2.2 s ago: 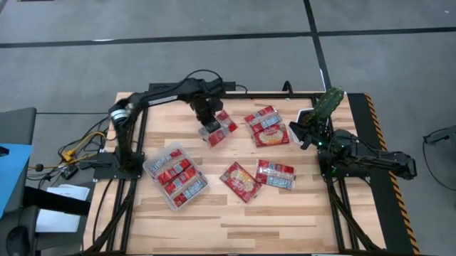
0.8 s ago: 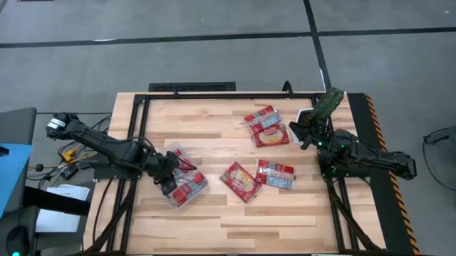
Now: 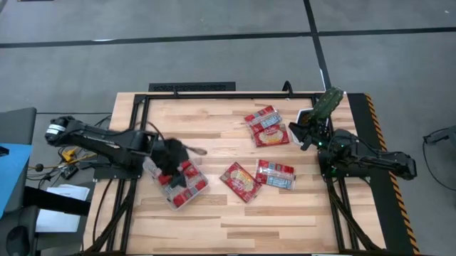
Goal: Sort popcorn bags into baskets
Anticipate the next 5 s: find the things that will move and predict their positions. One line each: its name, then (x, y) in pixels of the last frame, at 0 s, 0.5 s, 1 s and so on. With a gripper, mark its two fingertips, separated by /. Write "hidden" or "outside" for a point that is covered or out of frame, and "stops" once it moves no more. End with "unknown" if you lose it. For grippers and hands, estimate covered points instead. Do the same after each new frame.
red and blue popcorn bag: (276, 174) (276, 174) (276, 174) (275, 174) (267, 171) (235, 159) (229, 156) stops
red and yellow popcorn bag: (241, 182) (241, 182) (241, 182) (241, 182) (238, 182) (227, 183) stops
robot's left gripper: (183, 179)/(187, 186) (199, 141)/(203, 149) (198, 139)/(202, 147) (198, 139)/(202, 146) (198, 137)/(202, 145) (195, 136)/(200, 143) (203, 132)/(207, 138) (220, 139)/(222, 146) (219, 142)/(221, 150) (219, 147)/(219, 155) (218, 151)/(218, 152)
robot's right gripper: (289, 127)/(290, 124) (281, 140)/(282, 137) (281, 143)/(282, 140) (273, 176)/(274, 173) (278, 180)/(279, 179) (235, 154)/(235, 152) (235, 146)/(236, 144) (245, 165)/(245, 163) (240, 161)/(241, 160) (234, 148)/(235, 148) (240, 160)/(240, 160)

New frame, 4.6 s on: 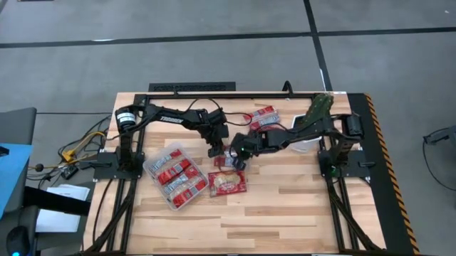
red and blue popcorn bag: (231, 156) (227, 154) (212, 155) (190, 158) (173, 161) (173, 165) (173, 166) (172, 167) stops
robot's left gripper: (219, 147)/(219, 156) (217, 151)/(217, 151) (213, 145)/(213, 145) (187, 147)/(187, 147) (162, 159)/(162, 159) (158, 167)/(158, 167) (157, 168)/(157, 168) (156, 169)/(156, 169) (154, 169)/(157, 171) (158, 168)/(163, 170) (163, 177)/(163, 177)
robot's right gripper: (235, 152)/(236, 151) (241, 161)/(242, 160) (245, 167)/(245, 166) stops

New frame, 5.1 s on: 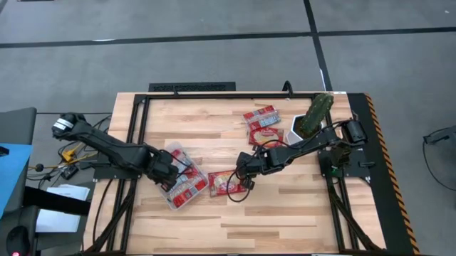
red and yellow popcorn bag: (227, 183) (227, 183) (227, 183) (227, 183) (224, 181) (219, 169) (217, 166) (219, 159) (201, 153) (188, 158) (176, 164)
robot's left gripper: (163, 177)/(163, 177) (158, 173)/(158, 173) (175, 172)/(177, 174) (201, 153)/(203, 157) (212, 158)/(213, 163) (215, 151)/(217, 157) (214, 161)/(215, 166) (218, 158)/(218, 159) (205, 149)/(205, 149) (166, 161)/(166, 161) (162, 165)/(163, 166)
robot's right gripper: (243, 169)/(244, 166) (243, 169)/(244, 166) (235, 173)/(236, 171) (235, 192)/(235, 192) (235, 190)/(235, 190) (232, 172)/(233, 171) (232, 168)/(232, 168) (236, 161)/(236, 160) (242, 159)/(243, 158) (242, 168)/(242, 167) (241, 168)/(242, 167)

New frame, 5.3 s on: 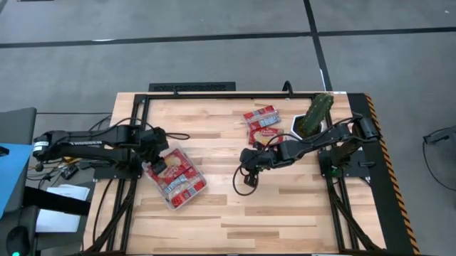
red and blue popcorn bag: (261, 119) (261, 119) (261, 119) (256, 126) (233, 153) (227, 160) (227, 160) (226, 159) (224, 159) (224, 160) (222, 163)
robot's left gripper: (164, 164)/(165, 167) (167, 160)/(170, 164) (168, 142)/(172, 147) (170, 139)/(174, 144) (186, 140)/(190, 144) (207, 151)/(211, 154) (217, 157)/(221, 160) stops
robot's right gripper: (242, 167)/(242, 167) (245, 149)/(245, 149) (252, 120)/(252, 120) (248, 130)/(248, 130) (226, 159)/(226, 158) (231, 162)/(231, 161) (233, 166)/(233, 166) (231, 168)/(231, 168) (225, 164)/(226, 164) (229, 168)/(230, 167) (223, 173)/(223, 172)

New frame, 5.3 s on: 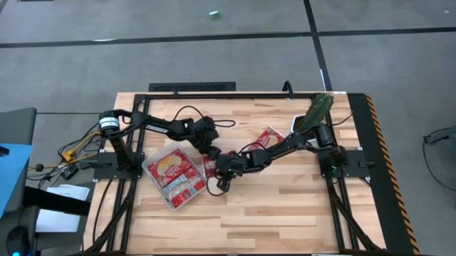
red and blue popcorn bag: (221, 165) (223, 161) (225, 158) (197, 157) (183, 180) (182, 186) stops
red and yellow popcorn bag: (267, 144) (267, 144) (267, 144) (267, 144) (267, 144) (267, 144) (267, 144) (267, 144) (258, 149) (250, 154) (244, 155)
robot's left gripper: (217, 157)/(221, 160) (215, 161)/(215, 161) (222, 154)/(222, 154) (195, 150)/(195, 150) (178, 174)/(178, 174) (176, 180)/(177, 180) (180, 175)/(184, 177) (203, 140)/(206, 142) (219, 134)/(222, 135) (225, 138)/(229, 139) (226, 140)/(230, 142)
robot's right gripper: (221, 170)/(221, 170) (224, 167)/(224, 167) (239, 165)/(239, 165) (247, 171)/(248, 170) (248, 171)/(248, 170) (248, 172)/(249, 171) (254, 166)/(254, 166) (264, 147)/(264, 147) (255, 149)/(256, 149) (240, 156)/(241, 156) (256, 166)/(256, 166)

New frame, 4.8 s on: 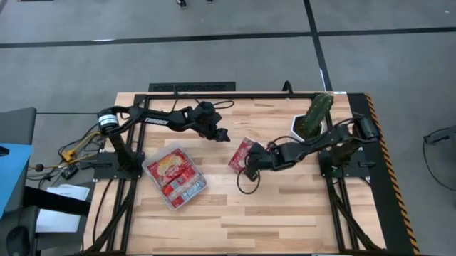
red and yellow popcorn bag: (245, 156) (243, 154) (241, 152) (239, 150) (243, 148) (232, 148) (200, 151) (168, 153) (166, 162) (168, 168) (170, 169)
robot's left gripper: (226, 139)/(230, 140) (225, 146)/(230, 148) (225, 151)/(232, 152) (225, 151)/(231, 153) (228, 150)/(228, 150) (228, 144)/(228, 144) (176, 137)/(176, 137) (157, 153)/(157, 153) (152, 164)/(152, 164) (153, 168)/(158, 170) (155, 145)/(160, 147)
robot's right gripper: (250, 160)/(250, 159) (251, 172)/(252, 172) (242, 167)/(242, 167) (230, 163)/(231, 162) (237, 161)/(237, 161) (255, 165)/(256, 164) (257, 171)/(257, 170) (256, 172)/(257, 171) (256, 172)/(257, 171) (256, 172)/(257, 171) (256, 160)/(256, 159)

